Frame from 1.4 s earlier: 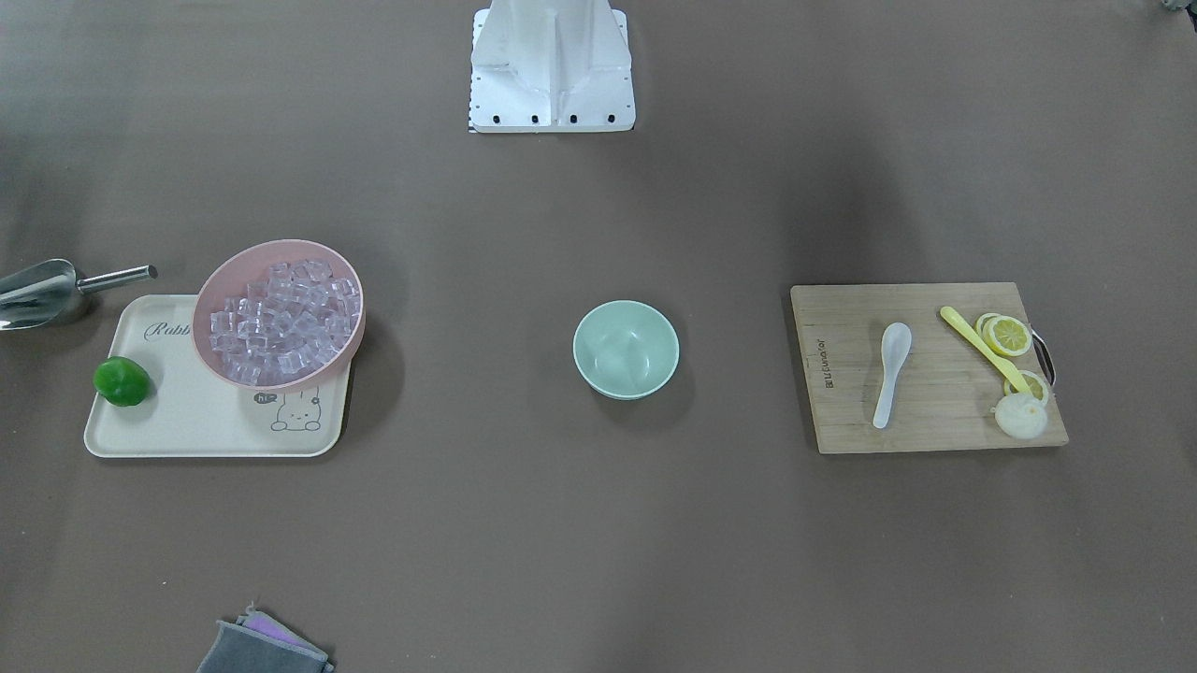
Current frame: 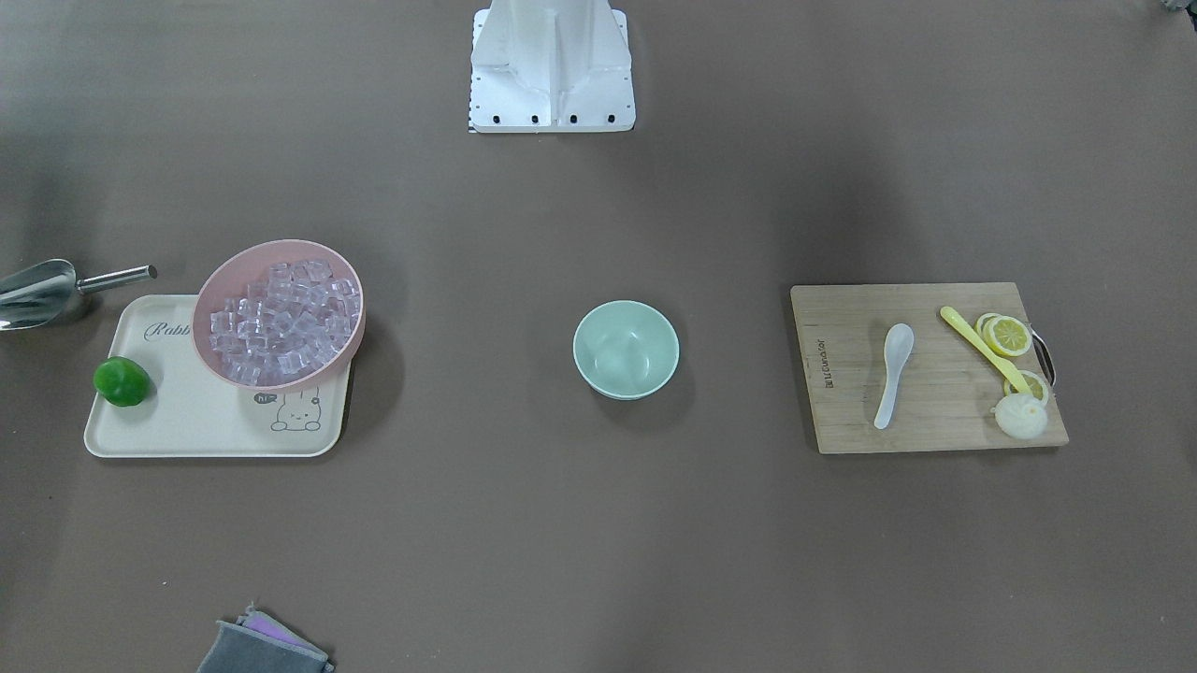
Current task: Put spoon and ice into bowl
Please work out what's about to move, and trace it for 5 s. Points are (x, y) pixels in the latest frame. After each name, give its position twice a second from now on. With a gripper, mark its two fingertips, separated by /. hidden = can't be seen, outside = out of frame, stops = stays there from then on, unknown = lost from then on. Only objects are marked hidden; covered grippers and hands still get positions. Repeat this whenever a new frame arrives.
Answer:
robot's left gripper: outside outside outside (1195, 365)/(1110, 327) (1068, 370)/(993, 338) (984, 370)/(916, 345) (946, 374)/(881, 356) (922, 393)/(878, 379) (907, 397)/(872, 386) (892, 394)/(879, 390) (868, 386)/(856, 382)
robot's right gripper: outside outside outside outside (160, 334)/(72, 366) (238, 326)/(158, 345) (294, 316)/(213, 325) stops

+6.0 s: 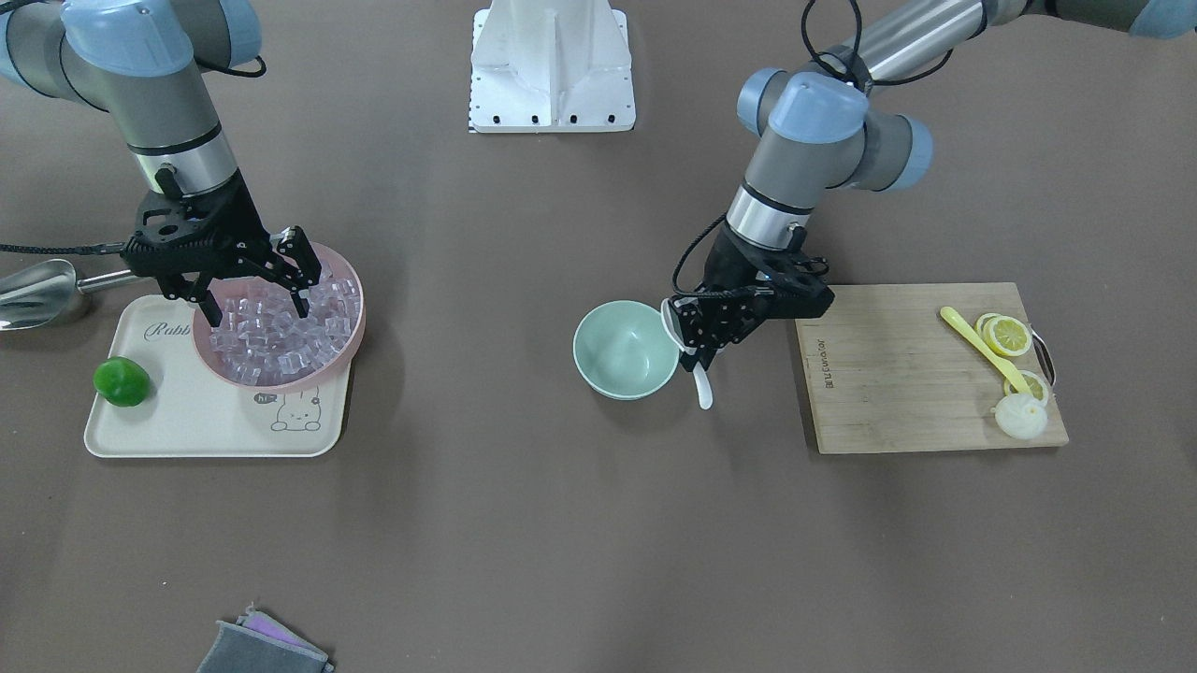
white spoon: (686, 350) (657, 363) (638, 372) stops
robot's left gripper: (676, 366)/(665, 366) (655, 360)/(641, 361) (658, 344)/(622, 343) (806, 341)/(737, 327) (919, 349)/(847, 329) stops
robot's right gripper: (302, 315)/(222, 323) (306, 314)/(226, 323) (306, 313)/(227, 321) (306, 313)/(230, 316) (312, 325)/(244, 325) (308, 335)/(255, 335) (304, 320)/(248, 322) (296, 298)/(240, 301) (306, 289)/(252, 292) (309, 287)/(256, 290) (301, 289)/(273, 290)

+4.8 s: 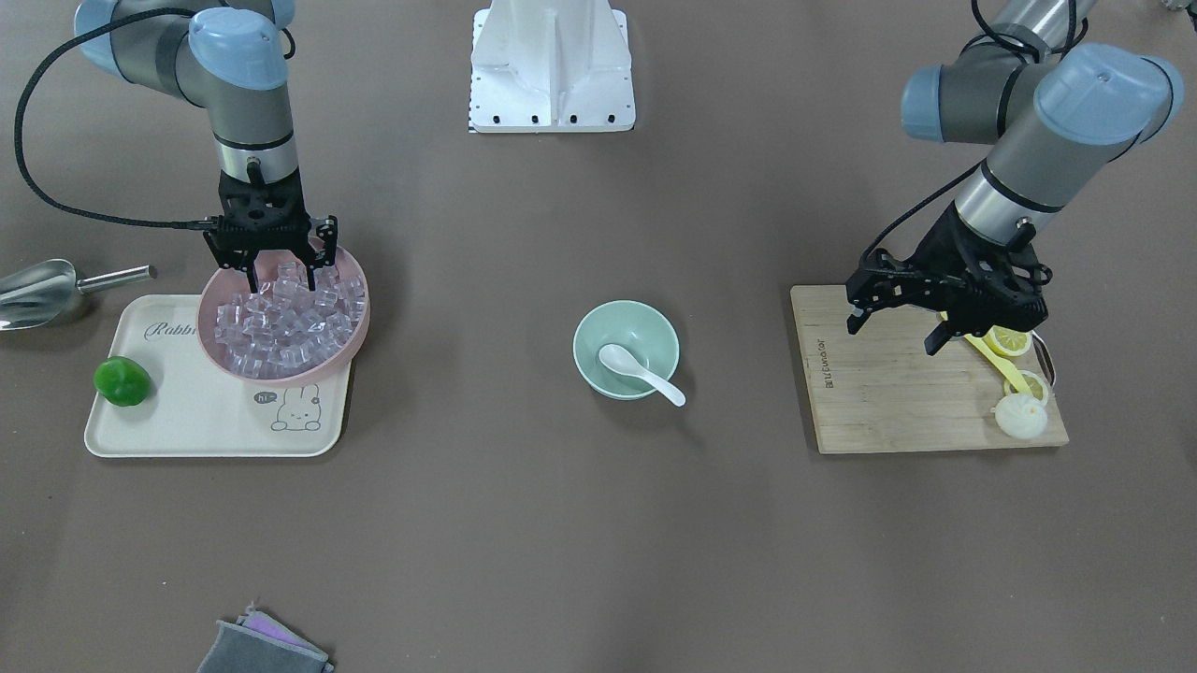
clear ice cube: (286, 277) (288, 282) (324, 286) (364, 290) (426, 294) (511, 298) (578, 306) (602, 322) (626, 337) (636, 344) (636, 344)
robot's left gripper: (921, 351)/(850, 331) (921, 351)/(849, 331) (924, 347)/(852, 325) (1041, 345)/(962, 316) outside outside outside outside outside outside outside
robot's right gripper: (310, 287)/(262, 290) (300, 289)/(276, 290) (305, 291)/(281, 293) (365, 291)/(340, 294) (447, 294)/(422, 298) (550, 302)/(526, 305) (628, 306)/(605, 308) (637, 326)/(615, 326) (640, 330)/(602, 330) (624, 359)/(553, 358) (452, 380)/(372, 389)

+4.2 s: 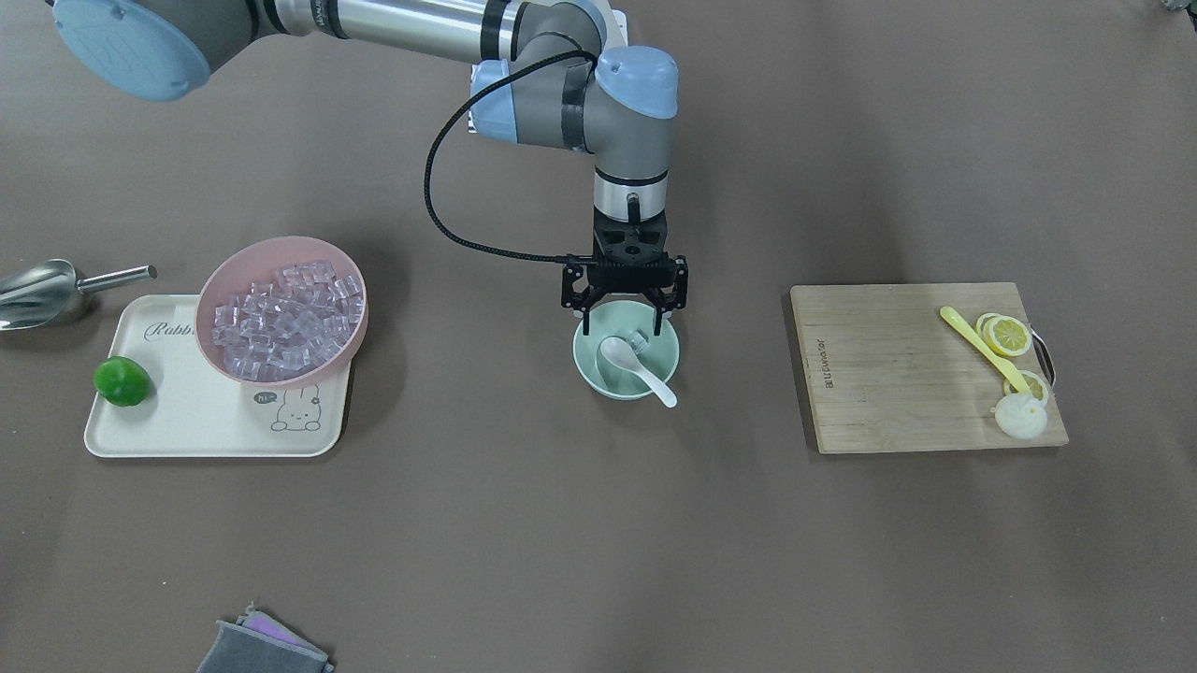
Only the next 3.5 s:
robot's right gripper: (647, 334)/(588, 334) (572, 373)/(498, 376) (352, 384)/(265, 399) (75, 348)/outside outside outside outside outside

